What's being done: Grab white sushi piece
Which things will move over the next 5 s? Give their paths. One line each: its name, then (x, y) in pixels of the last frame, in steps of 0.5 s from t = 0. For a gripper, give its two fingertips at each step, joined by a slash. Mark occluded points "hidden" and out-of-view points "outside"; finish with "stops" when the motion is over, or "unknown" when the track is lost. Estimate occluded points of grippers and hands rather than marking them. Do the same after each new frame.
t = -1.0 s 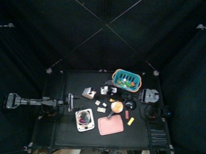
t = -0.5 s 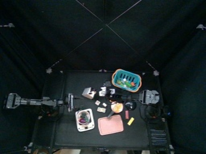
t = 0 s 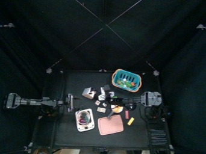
left gripper: (81, 108)/(81, 98) (82, 107)/(82, 98) (84, 107)/(84, 98) (88, 108)/(88, 100) (89, 110)/(89, 102) stops
right gripper: (96, 98)/(100, 90) (96, 99)/(101, 91) (98, 99)/(103, 91) (104, 101)/(110, 93) (107, 105)/(112, 96) (105, 107)/(109, 99) (104, 106)/(108, 99) (103, 106)/(107, 99) (103, 106)/(107, 100) (104, 105)/(106, 102) (104, 105)/(106, 102)

